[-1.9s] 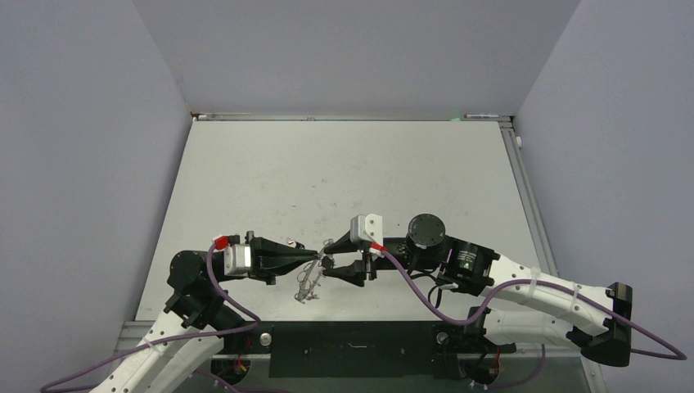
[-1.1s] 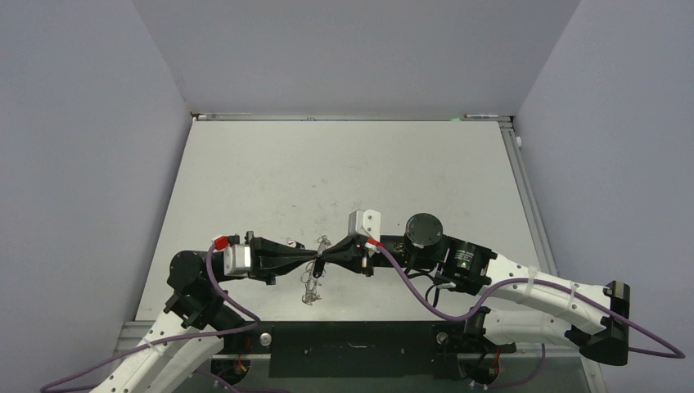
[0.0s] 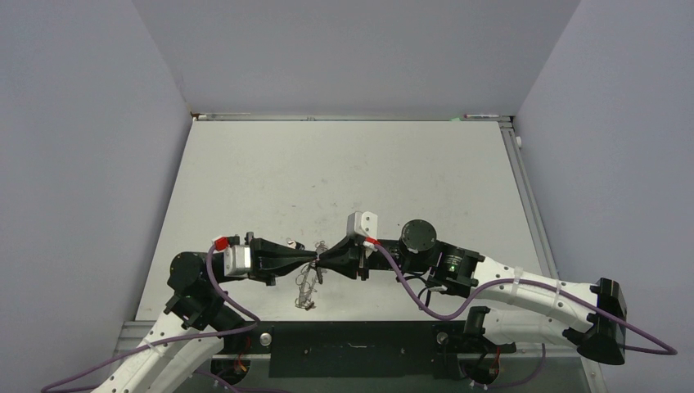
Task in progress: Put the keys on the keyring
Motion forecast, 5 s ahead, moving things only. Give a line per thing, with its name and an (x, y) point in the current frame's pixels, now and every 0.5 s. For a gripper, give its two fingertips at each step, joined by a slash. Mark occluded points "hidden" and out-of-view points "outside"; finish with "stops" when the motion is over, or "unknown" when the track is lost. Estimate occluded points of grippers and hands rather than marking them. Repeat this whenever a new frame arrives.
large metal keyring with keys: (311, 277) (313, 274) (311, 278) (313, 273) (313, 274) (321, 278) (329, 282) (334, 284) (332, 284) (334, 281) (328, 274)
robot's left gripper: (316, 252)/(316, 255) (316, 253)/(316, 255) (316, 253)/(316, 255) (316, 253)/(316, 256) (315, 251)/(316, 256) (309, 239)/(313, 269) (332, 250)/(331, 271) (335, 257)/(334, 268) (337, 260)/(337, 269) (338, 265)/(338, 268) (330, 252)/(330, 255)
robot's right gripper: (318, 263)/(319, 256) (319, 265)/(321, 248) (316, 262)/(317, 250) (313, 262)/(314, 253) (313, 260)/(313, 256) (332, 256)/(332, 252) (340, 263)/(340, 259) (339, 272)/(339, 268) (338, 272)/(338, 268) (338, 272)/(338, 265) (343, 276)/(348, 241)

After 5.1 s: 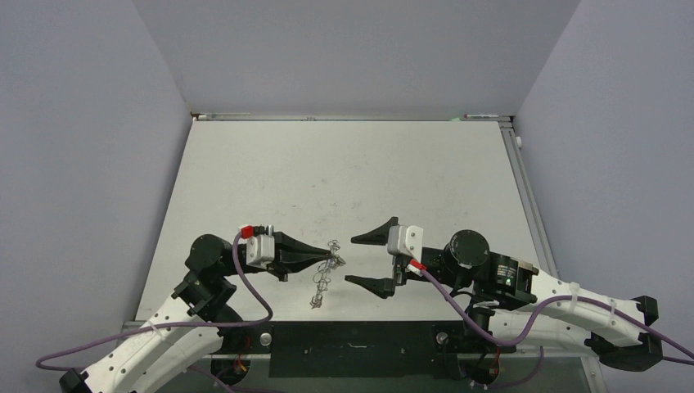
large metal keyring with keys: (326, 273) (312, 278) stops
robot's left gripper: (331, 252)/(331, 255) (319, 252)/(319, 255) (313, 256)/(313, 259) (313, 256)/(313, 259) (313, 255)/(313, 258) stops
robot's right gripper: (344, 276)/(349, 240) (332, 270)/(336, 245) (324, 268)/(326, 249) (320, 266)/(321, 251) (320, 263)/(320, 258) (320, 264)/(320, 259) (319, 264)/(319, 260) (315, 265)/(315, 261) (312, 275)/(312, 259) (315, 269)/(316, 251) (310, 267)/(311, 253)

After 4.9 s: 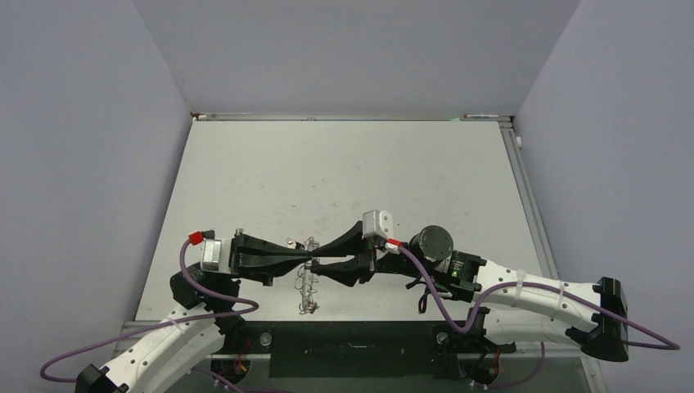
large metal keyring with keys: (308, 276) (306, 276) (306, 275) (311, 275) (323, 273) (337, 280) (326, 289) (325, 289) (337, 291) (330, 291) (325, 288)
robot's left gripper: (310, 251)/(310, 254) (310, 251)/(310, 254) (309, 250)/(309, 253) (306, 236)/(308, 266) (304, 229)/(312, 262) (319, 248)/(320, 268) (325, 261)/(324, 273) (329, 269)/(328, 279) (331, 273)/(330, 282) (331, 266)/(329, 279) (331, 268)/(330, 276)
robot's right gripper: (311, 267)/(311, 253) (308, 262)/(309, 254) (305, 260)/(305, 255) (307, 258)/(308, 254) (321, 251)/(322, 247) (340, 271)/(341, 267) (335, 282)/(335, 278) stops

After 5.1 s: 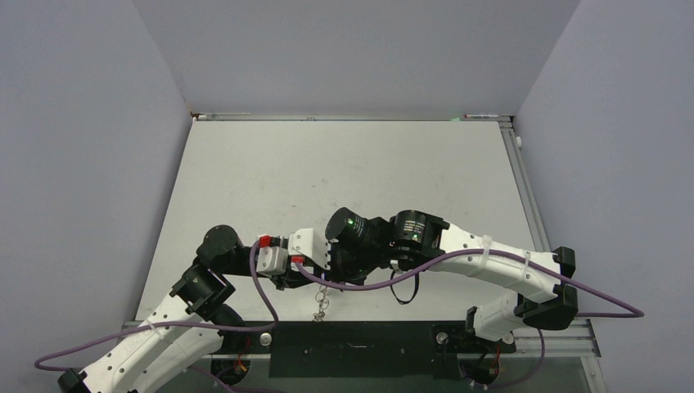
robot's left gripper: (331, 267)/(330, 277) (330, 266)/(329, 277) (331, 270)/(331, 273) (332, 264)/(332, 267) (328, 257)/(328, 259) (328, 262)/(327, 265) (326, 265)/(326, 268) stops
robot's right gripper: (332, 280)/(332, 275) (334, 277)/(334, 273) (333, 277)/(333, 272) (334, 271)/(336, 248) (364, 253)/(372, 230) (337, 275)/(339, 258) (333, 268)/(334, 256) (332, 268)/(332, 264) (329, 270)/(329, 266) (323, 273)/(323, 268) (322, 272)/(322, 268)

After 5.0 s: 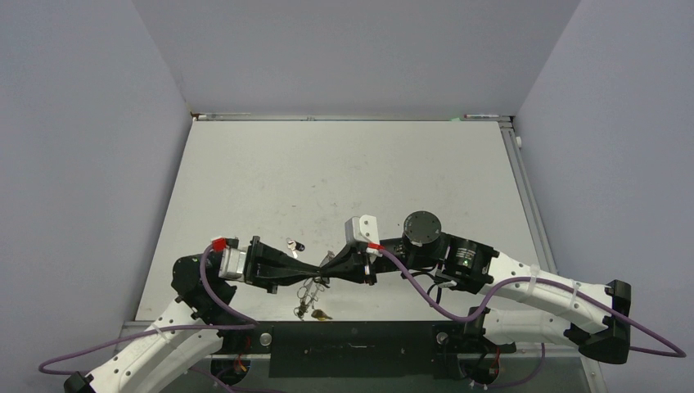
large metal keyring with keys: (316, 287) (322, 290) (318, 292) (321, 291) (323, 287) (324, 284) (318, 284) (322, 281) (326, 265) (344, 274) (340, 292)
robot's left gripper: (322, 269)/(322, 272) (325, 273)/(325, 276) (323, 274)/(323, 278) (323, 274)/(322, 277) (322, 271)/(322, 274) (320, 264)/(320, 267) (320, 262)/(320, 265) (319, 257)/(319, 265) (315, 238)/(320, 280) (321, 244)/(324, 276) (332, 256)/(333, 270)
robot's right gripper: (321, 272)/(321, 268) (327, 274)/(327, 270) (324, 275)/(323, 271) (320, 271)/(319, 259) (339, 269)/(338, 254) (327, 273)/(326, 261) (320, 270)/(320, 260) (318, 267)/(318, 262) (323, 243)/(324, 239) (342, 259)/(344, 256) (344, 281)/(345, 277)

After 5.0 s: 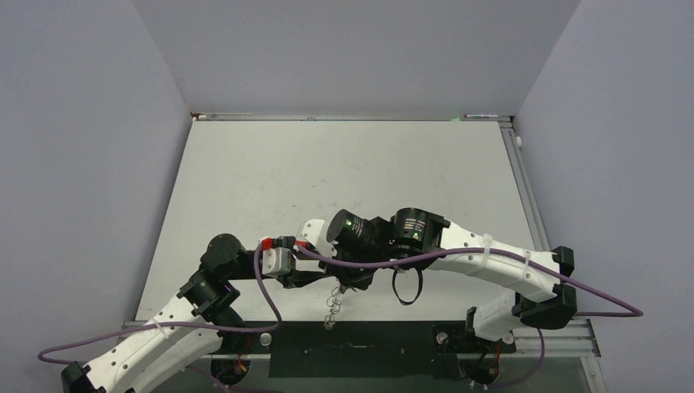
large metal keyring with keys: (339, 293) (341, 293) (340, 296) (342, 300) (338, 292) (339, 293) (340, 295) (340, 293) (340, 292) (336, 288) (329, 280)
robot's left gripper: (334, 259)/(334, 272) (337, 270)/(336, 283) (340, 276)/(338, 285) (341, 277)/(339, 289) (340, 272)/(339, 286) (336, 265)/(335, 282) (335, 263)/(335, 279) (338, 268)/(338, 279) (339, 274)/(339, 278) (336, 269)/(336, 272) (315, 247)/(315, 249)
robot's right gripper: (344, 282)/(345, 279) (343, 286)/(344, 282) (344, 290)/(345, 286) (347, 290)/(348, 286) (343, 286)/(344, 282) (342, 284)/(343, 280) (345, 282)/(346, 278) (344, 282)/(345, 278) (341, 281)/(342, 277) (332, 276)/(338, 258) (356, 257)/(362, 238)

